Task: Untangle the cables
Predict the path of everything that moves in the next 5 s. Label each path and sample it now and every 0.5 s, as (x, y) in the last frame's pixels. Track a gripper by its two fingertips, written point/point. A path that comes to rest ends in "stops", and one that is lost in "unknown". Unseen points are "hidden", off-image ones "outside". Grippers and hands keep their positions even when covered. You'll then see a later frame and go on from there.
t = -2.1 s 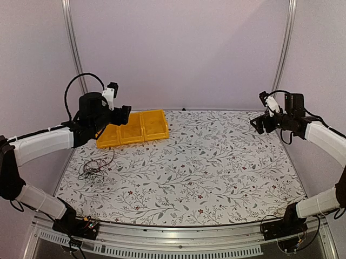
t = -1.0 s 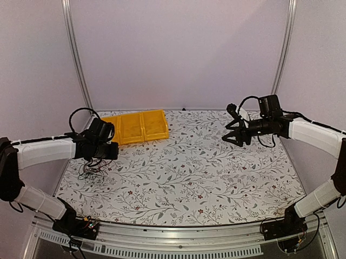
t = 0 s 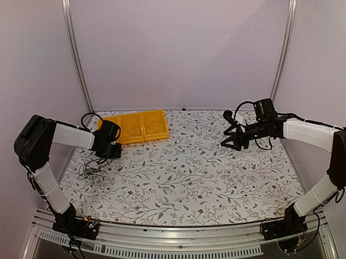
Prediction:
red cable: (99, 163) (111, 145) (119, 131) (122, 130) (127, 135) (130, 138) (142, 137) (145, 133) (156, 99) (185, 77) (182, 110)
thin dark red cable: (93, 169) (98, 168) (102, 166) (104, 166) (105, 167) (107, 168) (112, 169) (114, 169) hidden hidden (112, 171)
dark green cable tangle: (91, 171) (95, 171) (96, 170) (96, 170) (96, 170) (96, 171) (97, 171) hidden hidden hidden (101, 171)
robot's left gripper: (115, 153)/(115, 153) (119, 114)/(119, 114) (127, 97)/(127, 97) (130, 111)/(130, 111) (136, 111)/(136, 111) (130, 115)/(137, 114) (115, 160)/(124, 158) (127, 169)/(132, 170) (126, 168)/(126, 168) (127, 172)/(128, 172) (130, 143)/(140, 147)
robot's right gripper: (222, 144)/(225, 134) (196, 132)/(198, 125) (152, 138)/(154, 131) (135, 125)/(138, 119) (132, 129)/(135, 126) (132, 123)/(132, 123) (148, 124)/(148, 124) (149, 122)/(149, 122) (156, 95)/(156, 95) (191, 55)/(191, 55) (187, 102)/(187, 102)

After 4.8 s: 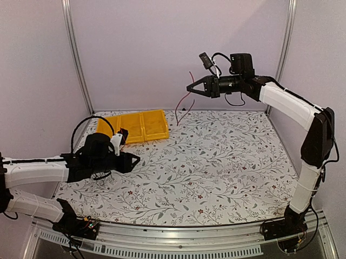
red cable: (184, 104) (178, 121) (175, 125) (175, 126) (175, 126) (153, 120) (122, 119) (108, 128) (108, 124) (109, 128) (109, 131)
robot's left gripper: (131, 157)/(140, 160) (141, 131)/(151, 136) (160, 133)/(168, 139) (167, 132)/(170, 134) (172, 126)/(173, 127) (159, 122)/(159, 122) (115, 114)/(115, 114) (108, 124)/(108, 124) (110, 118)/(110, 118) (111, 122)/(111, 122) (111, 132)/(112, 132)
robot's right gripper: (187, 89)/(187, 89) (181, 110)/(181, 110) (177, 111)/(177, 111) (177, 113)/(177, 112) (176, 112)/(176, 112) (193, 109)/(193, 106) (229, 136)/(231, 131) (229, 136)/(231, 129) (229, 136)/(231, 130) (229, 138)/(230, 132) (225, 143)/(226, 137)

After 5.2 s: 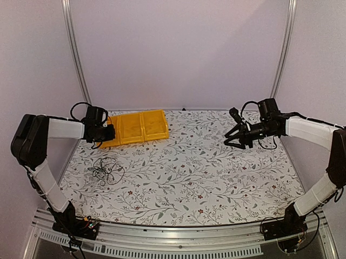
robot's left gripper: (112, 135)/(114, 134) (104, 125)/(111, 123) (108, 111)/(115, 108) (111, 113)/(118, 110) (113, 112)/(115, 111) (106, 119)/(107, 119) (108, 125)/(109, 124) (94, 116)/(109, 111) (91, 108)/(109, 106) (94, 112)/(105, 113) (127, 143)/(134, 147)
robot's right gripper: (224, 143)/(225, 137) (223, 144)/(224, 138) (221, 148)/(222, 141) (221, 149)/(222, 142) (221, 149)/(222, 143) (220, 151)/(221, 145) (217, 154)/(218, 148) (216, 152)/(217, 146) (185, 137)/(186, 130) (153, 161)/(155, 156) (202, 131)/(204, 125)

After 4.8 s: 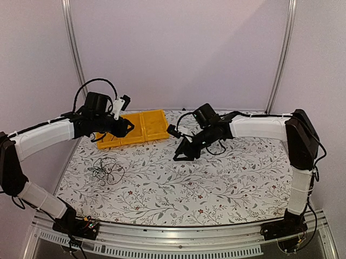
thin dark red cable: (111, 172) (111, 172) (111, 172) (110, 169) (91, 126) (102, 57) (105, 89) (101, 106) (102, 117) (105, 124) (109, 131)
robot's left gripper: (125, 123)/(133, 127) (123, 166)/(131, 170) (119, 169)/(124, 173) (115, 168)/(115, 168) (101, 100)/(101, 100) (80, 35)/(80, 35) (102, 41)/(103, 41) (103, 67)/(104, 67) (94, 83)/(94, 83) (99, 101)/(99, 101) (104, 111)/(104, 111)
robot's right gripper: (175, 158)/(177, 152) (221, 133)/(225, 128) (220, 133)/(223, 127) (220, 133)/(223, 127) (219, 135)/(221, 129) (216, 137)/(219, 132) (217, 138)/(219, 132) (217, 138)/(219, 132) (216, 141)/(218, 134) (216, 143)/(218, 137) (214, 147)/(216, 142)

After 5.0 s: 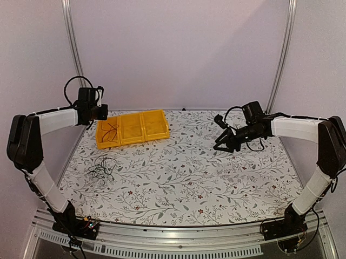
robot's left gripper: (103, 111)/(103, 111) (95, 99)/(95, 99) (96, 102)/(96, 102) (111, 123)/(111, 123) (113, 130)/(114, 130) (109, 127)/(111, 128) (104, 117)/(112, 119) (108, 112)/(117, 112) (105, 150)/(112, 150) (109, 160)/(117, 162) (108, 155)/(116, 157)
robot's right gripper: (214, 148)/(216, 142) (211, 150)/(213, 144) (211, 151)/(212, 145) (211, 152)/(213, 146) (211, 152)/(213, 146) (211, 153)/(213, 147) (211, 154)/(212, 147) (209, 155)/(211, 149) (199, 170)/(200, 163) stops

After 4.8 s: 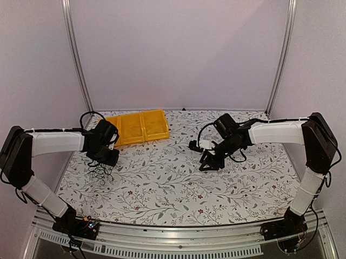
dark green cable tangle: (102, 170) (102, 170) (102, 170) (102, 170) (102, 170) (111, 163) (134, 153) (150, 147) (150, 147) (153, 151) (155, 153)
white cable: (104, 170) (104, 170) (104, 170) (104, 170) (104, 169) (113, 140) (132, 121) (146, 119) (150, 122) (156, 111) (170, 91)
robot's left gripper: (110, 160)/(117, 162) (108, 158)/(115, 160) (108, 162)/(114, 163) (108, 162)/(116, 164) (110, 164)/(112, 165) (116, 114)/(117, 114) (130, 87)/(130, 87) (146, 95)/(146, 95) (143, 106)/(151, 109) (147, 137)/(157, 143) (159, 147)/(165, 149)
robot's right gripper: (200, 170)/(201, 163) (201, 170)/(201, 163) (201, 171)/(201, 163) (201, 170)/(201, 163) (201, 170)/(201, 163) (195, 159)/(195, 152) (176, 97)/(177, 88) (148, 122)/(150, 114) (150, 114)/(150, 114) (156, 97)/(156, 96) (188, 45)/(188, 44)

